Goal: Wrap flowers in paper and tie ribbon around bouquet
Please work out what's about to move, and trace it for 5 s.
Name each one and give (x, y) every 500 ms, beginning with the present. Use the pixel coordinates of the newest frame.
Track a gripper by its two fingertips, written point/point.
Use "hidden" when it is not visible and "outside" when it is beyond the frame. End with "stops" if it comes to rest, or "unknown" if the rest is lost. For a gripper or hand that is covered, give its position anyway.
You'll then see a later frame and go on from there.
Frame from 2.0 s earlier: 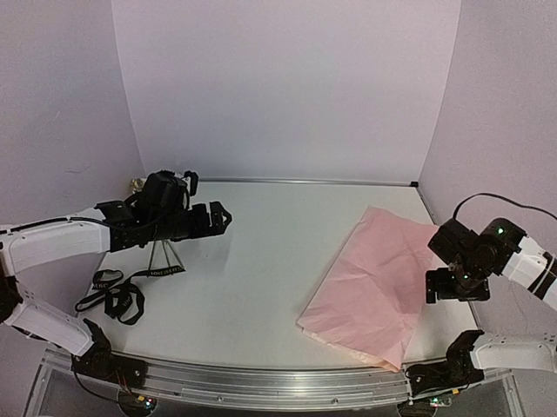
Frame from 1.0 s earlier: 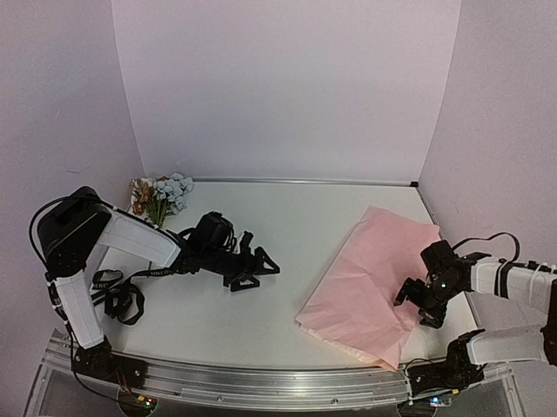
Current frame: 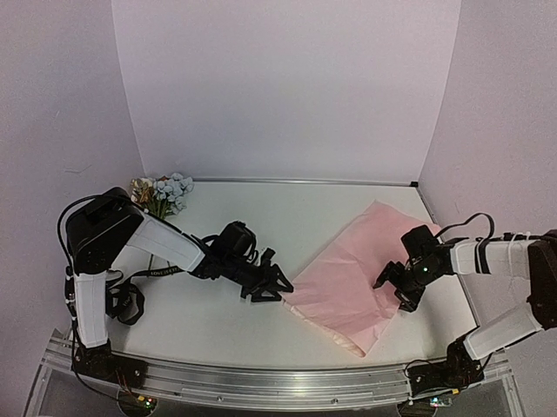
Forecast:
pink wrapping paper: (364, 277) (357, 276) (316, 261) (280, 246) (285, 249) (301, 259) (305, 265) (301, 272) (300, 275) (298, 277) (296, 282)
left gripper: (281, 299)/(293, 289) (280, 290)/(285, 285) (254, 256)/(255, 253) (250, 246)/(252, 243) (298, 297)/(301, 293) (310, 330)/(314, 327) (319, 346)/(323, 342) (296, 294)/(299, 291) (265, 248)/(270, 244) (248, 260)/(255, 254) (227, 272)/(235, 266)
right gripper: (374, 288)/(401, 308) (379, 284)/(403, 307) (363, 265)/(379, 281) (350, 247)/(363, 258) (362, 245)/(386, 261) (388, 251)/(417, 268) (399, 256)/(430, 269) (366, 254)/(390, 263) (333, 258)/(348, 264) (326, 273)/(339, 279) (328, 279)/(340, 285)

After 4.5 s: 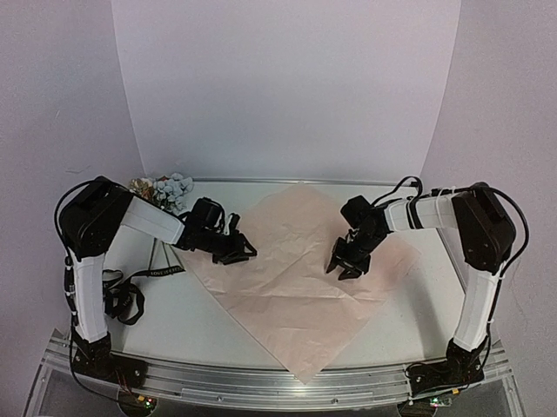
bunch of artificial flowers: (162, 207) (162, 207) (162, 207) (162, 207) (162, 207) (162, 207) (162, 207) (162, 207) (162, 207) (161, 206) (160, 194)
left gripper: (249, 259)/(257, 254) (229, 271)/(237, 265) (207, 281)/(215, 275) (207, 288)/(215, 283) (203, 290)/(211, 285) (200, 289)/(207, 283) (174, 255)/(186, 249) (150, 224)/(167, 217) (150, 229)/(173, 223) (152, 224)/(166, 222) (151, 211)/(159, 211)
right gripper: (326, 273)/(339, 279) (327, 278)/(339, 284) (339, 290)/(352, 295) (334, 299)/(347, 299) (345, 308)/(350, 308) (347, 312)/(352, 312) (336, 296)/(355, 295) (327, 280)/(358, 279) (347, 288)/(378, 285) (353, 292)/(382, 289) (358, 296)/(386, 291)

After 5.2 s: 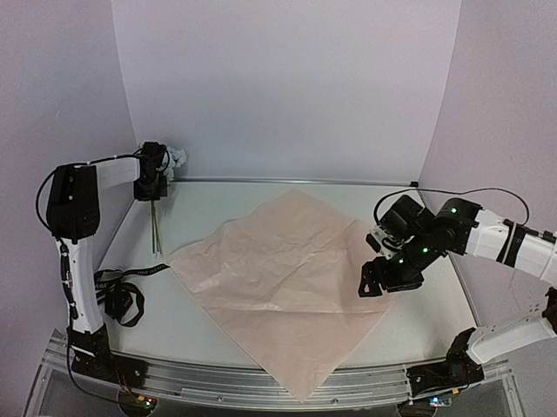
pink wrapping paper: (293, 285) (293, 285) (293, 285) (293, 285) (289, 287) (285, 288) (282, 288) stops
bunch of artificial flowers: (159, 181) (203, 139) (292, 196) (304, 210) (297, 215) (292, 219) stops
left gripper: (149, 199)/(156, 199) (191, 164)/(198, 164) (279, 219)/(286, 219) (292, 234)/(299, 234) (285, 240)/(292, 240) (276, 244)/(289, 244) (270, 244)/(291, 243) (264, 244)/(286, 243) (253, 245)/(271, 242) (243, 246)/(256, 241) (246, 252)/(261, 247)
right gripper: (359, 296)/(388, 291) (372, 297)/(401, 291) (393, 301)/(424, 298) (395, 306)/(426, 304) (392, 308)/(423, 306) (389, 309)/(420, 307) (387, 310)/(419, 308) (379, 312)/(408, 316) (361, 316)/(380, 338) (343, 321)/(352, 360) (330, 323)/(334, 369)

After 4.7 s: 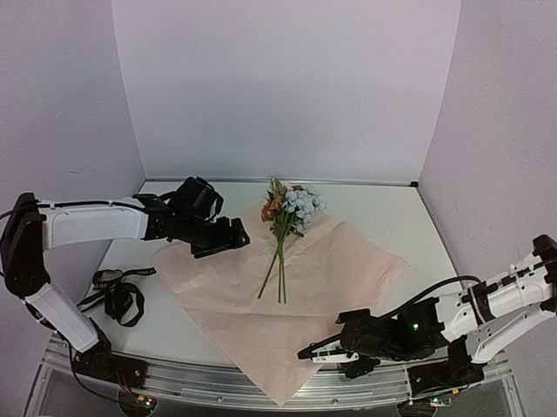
left gripper: (238, 247)/(250, 241) (251, 255)/(268, 252) (260, 258)/(282, 256) (266, 255)/(288, 255) (274, 257)/(288, 257) (279, 260)/(287, 260) (278, 263)/(286, 263) (276, 267)/(286, 267) (268, 267)/(291, 266) (264, 242)/(285, 237) (231, 216)/(240, 209)
right gripper: (336, 322)/(341, 368) (326, 323)/(329, 370) (322, 324)/(323, 371) (325, 325)/(326, 371) (324, 325)/(325, 371) (324, 324)/(324, 371) (325, 325)/(324, 371) (326, 325)/(324, 371) (327, 325)/(326, 371) (324, 319)/(328, 367) (316, 304)/(320, 326)

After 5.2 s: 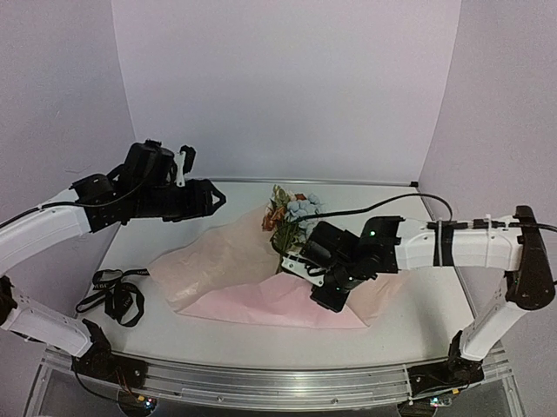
left gripper: (220, 206)/(225, 199) (244, 269)/(247, 265) (243, 297)/(247, 293) (229, 311)/(233, 308) (219, 319)/(225, 317) (215, 321)/(220, 318) (234, 310)/(239, 307) (269, 324)/(274, 320) (245, 328)/(250, 323) (215, 323)/(220, 319) (186, 318)/(191, 314)
right gripper: (311, 291)/(316, 300) (297, 274)/(312, 290) (303, 269)/(320, 281) (321, 295)/(340, 291) (323, 320)/(335, 320) (335, 326)/(345, 326) (335, 326)/(345, 326) (337, 327)/(346, 327) (337, 327)/(346, 327) (341, 325)/(353, 325) (345, 323)/(360, 323)

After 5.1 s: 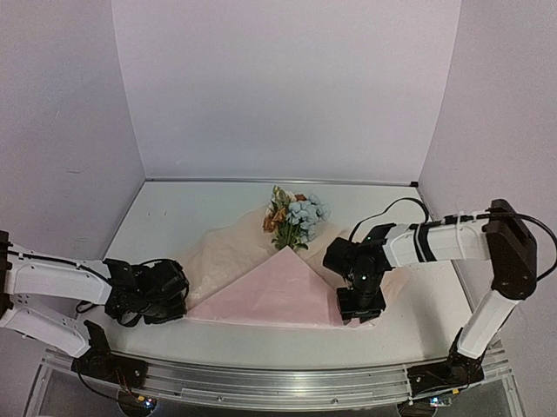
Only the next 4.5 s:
left gripper: (180, 317)/(185, 314) (215, 293)/(220, 288) (252, 301)/(257, 296) (262, 303)/(266, 299) (272, 306)/(277, 303) (277, 308)/(282, 304) (279, 308)/(284, 305) (287, 310)/(292, 306) (301, 313)/(306, 309) (314, 315)/(319, 311)
right gripper: (346, 323)/(361, 322) (363, 329)/(382, 330) (351, 307)/(366, 320) (357, 312)/(372, 326) (364, 318)/(379, 333) (360, 319)/(378, 337) (354, 319)/(372, 338) (355, 316)/(370, 336) (360, 311)/(369, 331) (364, 305)/(369, 327)

